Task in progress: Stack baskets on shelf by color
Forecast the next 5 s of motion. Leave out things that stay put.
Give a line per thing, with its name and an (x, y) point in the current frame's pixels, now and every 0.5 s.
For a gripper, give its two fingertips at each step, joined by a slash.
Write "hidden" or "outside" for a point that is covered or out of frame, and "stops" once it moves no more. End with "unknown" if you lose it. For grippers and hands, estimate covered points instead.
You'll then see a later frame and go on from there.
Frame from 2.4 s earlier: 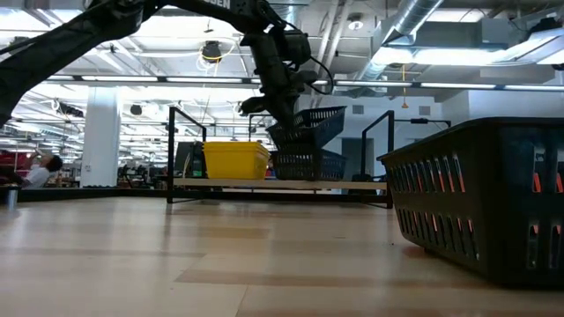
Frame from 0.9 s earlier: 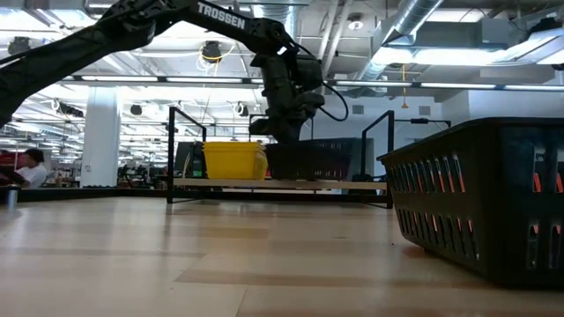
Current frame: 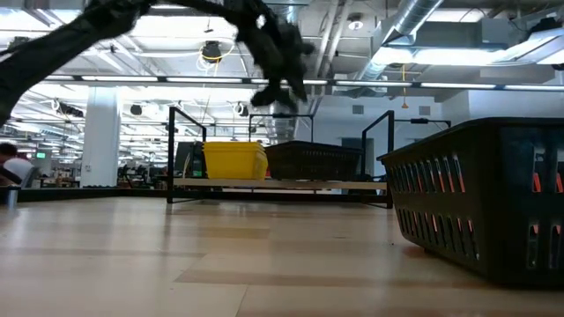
black slotted basket: (313, 159) (313, 159) (313, 159) (313, 159) (314, 159) (310, 161) (308, 161) (308, 161) (307, 161) (306, 161) (300, 162)
black slotted basket: (312, 165) (312, 165) (312, 165) (312, 165) (313, 165) (310, 165) (308, 165) (308, 165) (307, 165) (306, 165) (300, 165)
robot's left gripper: (299, 110)/(306, 101) outside outside outside outside stops
robot's right gripper: outside (391, 29)/(391, 29) (314, 71)/(314, 71) (328, 146)/(328, 146) (345, 151)/(345, 151) (341, 149)/(341, 149) (337, 146)/(337, 146) (340, 137)/(340, 137) (348, 169)/(348, 169) (346, 167)/(346, 167) (333, 158)/(333, 158)

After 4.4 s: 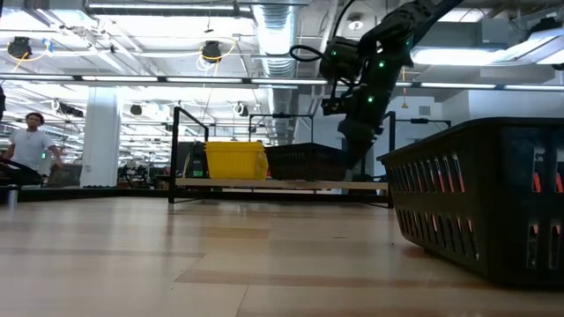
robot's right gripper: (348, 168)/(348, 168) (334, 159)/(334, 159) (326, 140)/(326, 140) (302, 109)/(302, 109) (307, 172)/(307, 172) (305, 161)/(305, 161) (311, 122)/(311, 122) (399, 35)/(399, 36) (434, 12)/(435, 19) (454, 46)/(453, 73) (495, 104)/(476, 125)

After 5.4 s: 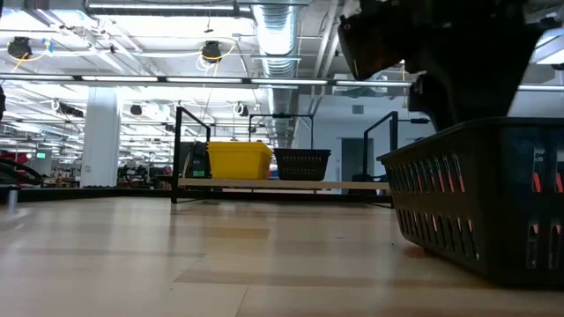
black slotted basket: (486, 199) (425, 164) (364, 129) (314, 100) (304, 100) (295, 99) (295, 106) (297, 116) (300, 125) (303, 129) (305, 134)
robot's right gripper: (486, 155)/(468, 169) (492, 201)/(474, 206) (436, 200)/(435, 200) (310, 87)/(310, 87) (305, 45)/(305, 45) (304, 94)/(305, 94) (318, 112)/(318, 112) (316, 115)/(316, 115) (314, 128)/(314, 128) (318, 129)/(318, 129) (319, 132)/(319, 132)

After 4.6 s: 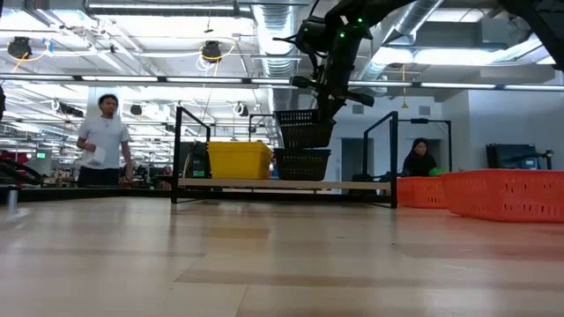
black slotted basket: (304, 129) (306, 135) (306, 135) (303, 145) (300, 155) (300, 158) stops
robot's right gripper: (318, 129)/(319, 129) (320, 133)/(321, 133) (320, 133)/(320, 133) (318, 132)/(319, 132) (313, 157)/(314, 157) (308, 156)/(314, 159) (293, 128)/(306, 133) (302, 108)/(314, 111) (334, 124)/(335, 124) (329, 123)/(329, 123) (337, 161)/(337, 161)

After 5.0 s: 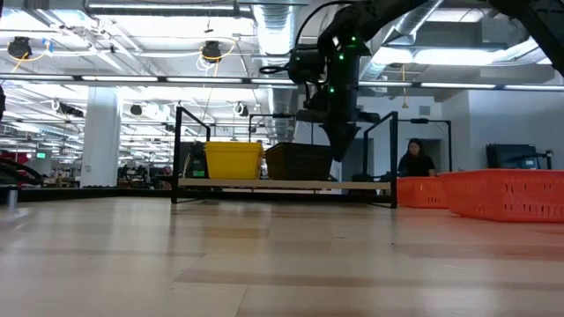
black slotted basket: (300, 163) (286, 164) stops
black slotted basket: (300, 166) (286, 166) stops
black slotted basket: (300, 160) (286, 160) stops
robot's right gripper: (337, 161)/(337, 161) (319, 157)/(319, 157) (342, 142)/(342, 142) (398, 55)/(398, 55) (457, 3)/(459, 5) outside outside outside outside outside outside

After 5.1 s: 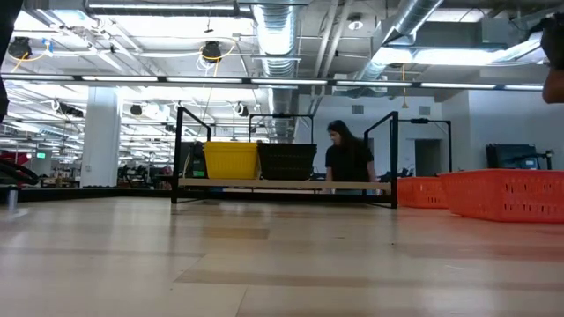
red slotted basket: hidden hidden hidden (412, 33) (356, 53) (323, 78) (334, 100) (346, 111) (348, 119) (347, 120) (343, 97)
robot's right gripper: outside outside outside (399, 62)/(399, 62) (344, 31)/(344, 31) (331, 102)/(331, 102) (349, 109)/(349, 109) (359, 128)/(359, 128) (356, 136)/(356, 136) (356, 137)/(357, 137) (357, 114)/(357, 114)

